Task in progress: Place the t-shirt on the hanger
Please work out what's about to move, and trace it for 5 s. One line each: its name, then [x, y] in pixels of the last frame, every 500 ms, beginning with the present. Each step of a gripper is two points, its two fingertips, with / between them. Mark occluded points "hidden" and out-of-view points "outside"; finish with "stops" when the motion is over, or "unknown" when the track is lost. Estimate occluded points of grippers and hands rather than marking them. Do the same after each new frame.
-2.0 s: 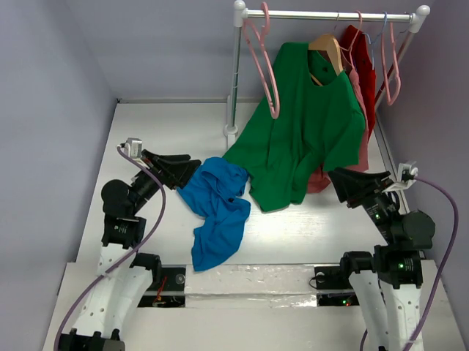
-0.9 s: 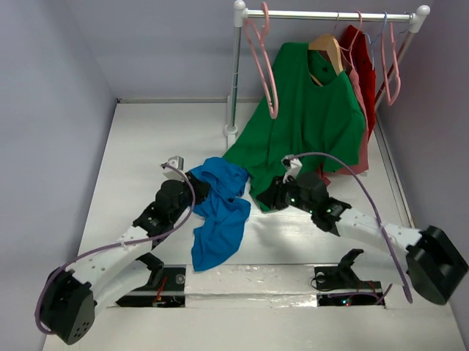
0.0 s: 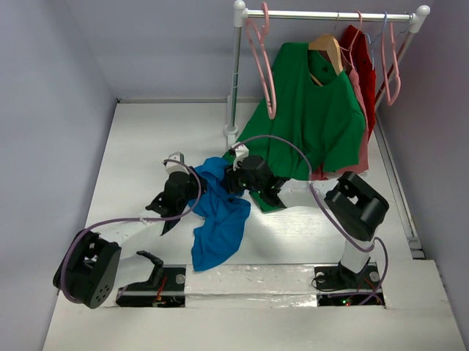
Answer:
blue t-shirt: [218, 210] [219, 211] [219, 211] [207, 199] [194, 185] [188, 180] [201, 200] stops
robot's left gripper: [199, 182]/[205, 180] [202, 177]/[208, 175] [210, 178]/[218, 177] [212, 170]/[213, 170] [162, 137]/[163, 136] [185, 157]/[186, 157] [205, 168]/[206, 168] [214, 166]/[215, 166] stops
robot's right gripper: [220, 183]/[225, 180] [222, 179]/[222, 179] [231, 165]/[231, 165] [234, 168]/[234, 168] [181, 133]/[181, 133] [218, 156]/[218, 156] [237, 162]/[239, 161] [237, 144]/[237, 143] [264, 50]/[285, 45] [256, 62]/[269, 58] [266, 60]/[266, 60]

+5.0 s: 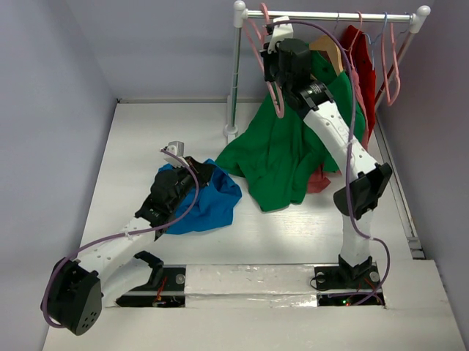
blue t-shirt: [199, 199] [199, 199] [199, 198] [199, 195] [198, 193] [198, 192] [196, 190] [193, 182] [187, 162] [193, 154] [203, 155]
pink plastic hanger: [267, 64] [274, 60] [271, 124] [269, 171] [267, 191] [258, 195] [237, 186] [221, 173] [202, 145] [206, 134] [218, 139]
robot's left gripper: [213, 164]/[214, 164] [212, 164]/[213, 164] [210, 158]/[211, 158] [211, 148]/[212, 147] [206, 142]/[207, 142] [207, 142]/[208, 142] [195, 144]/[196, 143] [199, 144]/[200, 144] [207, 152]/[208, 152] [210, 147]/[224, 152] [187, 108]/[205, 103]
robot's right gripper: [266, 60]/[266, 60] [275, 60]/[275, 60] [271, 124]/[271, 124] [272, 184]/[272, 184] [275, 197]/[275, 197] [265, 200]/[265, 200] [243, 190]/[243, 190] [228, 175]/[228, 175] [206, 155]/[206, 155] [216, 135]/[216, 135] [231, 149]/[231, 149]

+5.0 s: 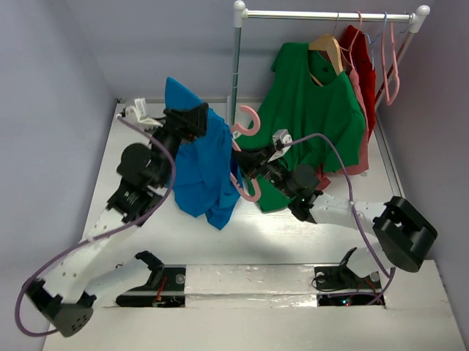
blue t-shirt: [203, 155] [204, 155] [206, 158] [208, 162] [208, 160] [209, 162] [208, 163] [205, 165] [201, 164] stops
pink plastic hanger: [218, 139] [222, 139] [221, 138] [218, 132] [218, 127] [219, 129] [214, 129] [207, 130] [195, 128] [190, 127] [189, 127]
robot's left gripper: [187, 108]/[205, 103] [180, 98]/[199, 88] [201, 99]/[208, 96] [212, 124]/[224, 120] [193, 111]/[212, 105] [206, 107]/[222, 100] [212, 113]/[222, 107] [210, 112]/[213, 110] [198, 113]/[200, 112] [194, 113]/[196, 112] [193, 114]/[195, 114]
robot's right gripper: [231, 149]/[231, 149] [236, 149]/[236, 149] [235, 151]/[235, 151] [228, 140]/[228, 140] [230, 139]/[230, 139] [232, 140]/[232, 140] [224, 139]/[224, 139] [218, 144]/[218, 144] [222, 157]/[233, 147] [245, 170]/[245, 169] [231, 186]/[237, 178]

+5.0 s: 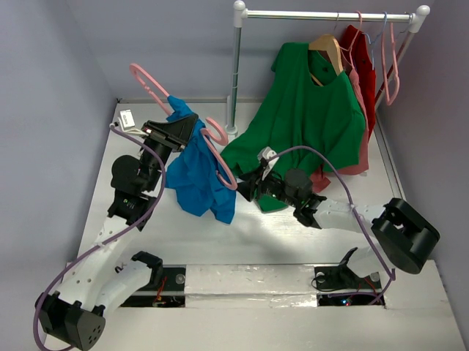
blue t-shirt: [199, 162] [199, 162] [198, 155] [198, 156] [204, 173] [205, 178] [208, 182] [210, 186] stops
pink plastic hanger: [189, 127] [191, 127] [182, 107] [165, 105] [177, 126] [182, 133] [188, 143] [192, 152] [193, 155] [196, 155] [196, 148]
robot's left gripper: [193, 114]/[195, 114] [195, 116]/[197, 115] [187, 94]/[189, 94] [170, 95]/[173, 94] [180, 110]/[182, 109] [183, 117]/[185, 116] [190, 128]/[192, 127] [197, 138]/[199, 137] [198, 143]/[200, 141] [200, 144]/[202, 142] [200, 136]/[202, 135]
robot's right gripper: [231, 186]/[237, 178] [225, 175]/[229, 169] [228, 179]/[228, 179] [235, 183]/[235, 183] [214, 207]/[224, 194] [218, 186]/[227, 177] [219, 180]/[224, 175] [220, 171]/[224, 167] [228, 164]/[232, 159] [234, 176]/[241, 167] [232, 188]/[237, 182]

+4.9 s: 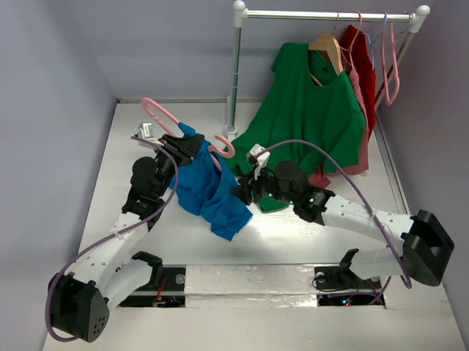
pink plastic hanger: [196, 148] [196, 148] [198, 150] [204, 157] [207, 162] [207, 162] [207, 162] [207, 161] [205, 159] [204, 159] [216, 161]
robot's left gripper: [200, 136]/[202, 135] [199, 137]/[201, 135] [201, 140]/[203, 138] [206, 147]/[208, 145] [209, 151]/[211, 149] [208, 150]/[210, 148] [209, 151]/[211, 149] [210, 151]/[212, 149] [208, 150]/[210, 148] [207, 149]/[209, 147] [197, 141]/[207, 136]
robot's right gripper: [230, 190]/[237, 181] [234, 184]/[234, 184] [236, 172]/[236, 172] [231, 164]/[231, 164] [235, 175]/[247, 167] [239, 208]/[246, 200] [238, 208]/[246, 199] [234, 195]/[240, 190] [227, 188]/[233, 183] [225, 185]/[226, 185] [238, 187]/[239, 186]

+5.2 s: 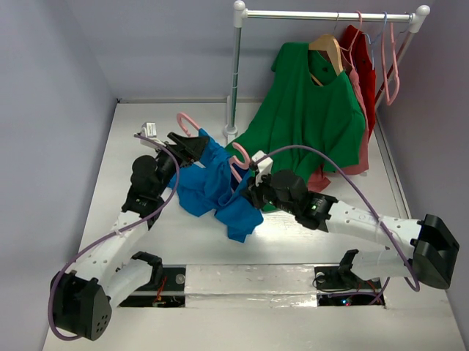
blue t-shirt: [218, 188] [218, 189] [217, 187] [221, 183] [231, 184] [238, 186] [238, 186] [239, 186] [239, 184] [235, 181] [232, 178]
pink plastic hanger: [221, 162] [221, 164] [224, 167] [236, 170] [240, 165] [235, 158] [238, 157] [238, 156] [238, 154] [235, 151] [232, 149]
robot's left gripper: [197, 141]/[207, 137] [203, 138]/[205, 137] [198, 129]/[199, 128] [165, 105]/[166, 104] [160, 107]/[160, 106] [182, 131]/[190, 127] [231, 147]/[237, 145] [232, 143]/[236, 140] [237, 140]/[240, 138] [234, 138]/[236, 134] [233, 136]/[234, 134]
robot's right gripper: [240, 191]/[241, 190] [241, 193]/[241, 192] [242, 195]/[243, 195] [259, 198]/[260, 198] [273, 185]/[274, 185] [261, 178]/[262, 178] [257, 174]/[258, 173] [259, 174]/[260, 173] [256, 174]/[257, 173] [249, 173]/[250, 173] [249, 172]/[250, 171]

